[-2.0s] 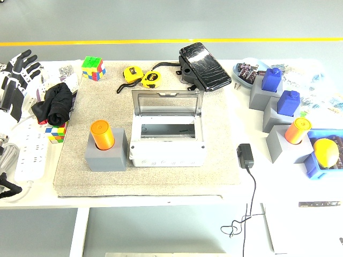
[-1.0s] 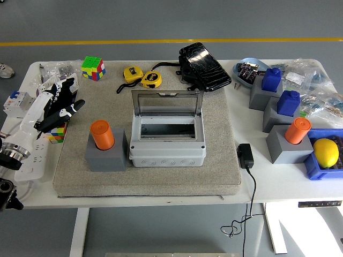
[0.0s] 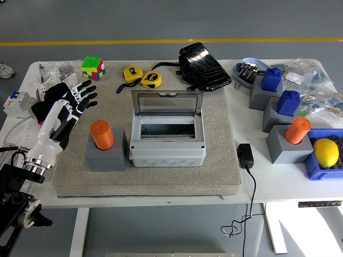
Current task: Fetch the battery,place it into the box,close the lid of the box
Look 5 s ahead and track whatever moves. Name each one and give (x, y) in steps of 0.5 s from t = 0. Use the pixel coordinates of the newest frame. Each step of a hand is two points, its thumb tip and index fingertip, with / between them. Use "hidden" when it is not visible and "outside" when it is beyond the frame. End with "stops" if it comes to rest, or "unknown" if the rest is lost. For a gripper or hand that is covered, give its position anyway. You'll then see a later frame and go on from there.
left robot hand: (88, 99)/(91, 81) (99, 108)/(101, 92) (108, 118)/(106, 98) (117, 128)/(107, 99) (121, 136)/(109, 105) (120, 138)/(108, 108) (121, 138)/(108, 107) (122, 138)/(109, 108) (122, 140)/(110, 110) (121, 143)/(111, 114) (121, 143)/(111, 117)

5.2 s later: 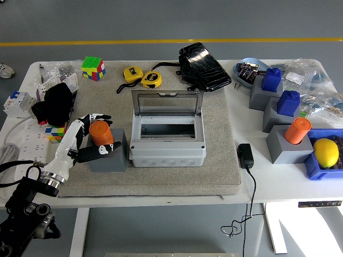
orange cylindrical battery: (102, 135) (102, 136) (101, 137) (100, 138) (99, 138) (97, 138) (96, 139) (93, 139) (89, 132) (80, 123) (77, 118)
left robot hand: (121, 143)/(111, 117) (121, 143)/(111, 119) (120, 143)/(111, 122) (118, 142)/(109, 124) (115, 138)/(107, 125) (113, 133)/(106, 126) (112, 131)/(105, 128) (110, 128)/(104, 132) (107, 121)/(101, 126) (101, 115)/(93, 116) (99, 116)/(93, 115)

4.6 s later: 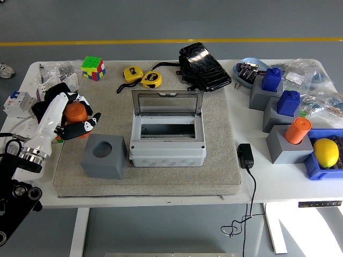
orange cylindrical battery: (78, 120) (76, 117) (89, 132) (103, 140) (111, 133) (120, 126) (134, 120) (147, 116) (160, 120) (165, 125) (169, 129)
left robot hand: (100, 114)/(92, 113) (99, 117)/(93, 116) (109, 136)/(105, 133) (121, 146)/(119, 142) (128, 139)/(126, 134) (135, 131)/(133, 127) (149, 126)/(147, 122) (163, 123)/(160, 118) (176, 127)/(173, 124) (181, 133)/(178, 129) (184, 137)/(182, 132)

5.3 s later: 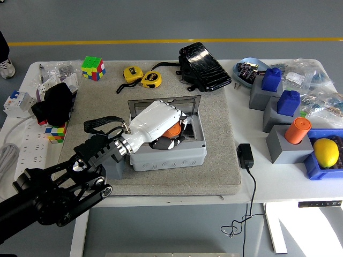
left robot hand: (184, 138)/(182, 132) (184, 139)/(183, 132) (185, 140)/(189, 117) (186, 140)/(195, 127) (189, 144)/(203, 114) (189, 138)/(197, 97) (176, 131)/(178, 80) (171, 124)/(165, 86) (169, 130)/(163, 90) (167, 137)/(162, 95) (162, 140)/(158, 99)

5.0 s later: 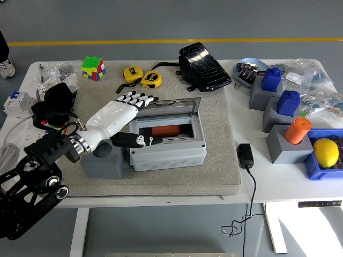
tinted transparent box lid: (165, 109) (164, 111) (163, 112) (163, 112) (163, 115) (165, 122) (166, 129) stops
left robot hand: (162, 140)/(158, 99) (159, 145)/(156, 102) (158, 149)/(155, 104) (158, 151)/(155, 109) (155, 158)/(155, 115) (151, 164)/(152, 122) (141, 142)/(138, 102) (124, 91)/(113, 51) (71, 50)/(70, 27) (16, 50)/(20, 36) outside
human hand on the left: outside outside outside outside outside outside outside outside (31, 10)/(38, 17) (111, 69)/(102, 88) (139, 84)/(122, 110)
human hand on the right: outside outside outside outside outside outside outside outside (117, 16)/(125, 21) (169, 81)/(183, 92) (186, 102)/(207, 118)

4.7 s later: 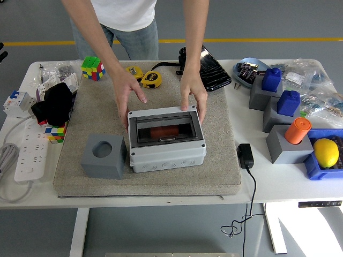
left robot hand: (0, 59)/(3, 44) outside outside (0, 46)/(3, 31) (0, 40)/(2, 21) (2, 40)/(12, 27) (0, 43)/(1, 25) outside outside outside (0, 48)/(1, 32)
human hand on the left: (145, 101)/(126, 127) (135, 72)/(120, 98) outside outside outside outside outside outside outside outside outside
human hand on the right: (184, 109)/(200, 123) (187, 97)/(211, 115) outside outside outside outside outside outside outside outside outside

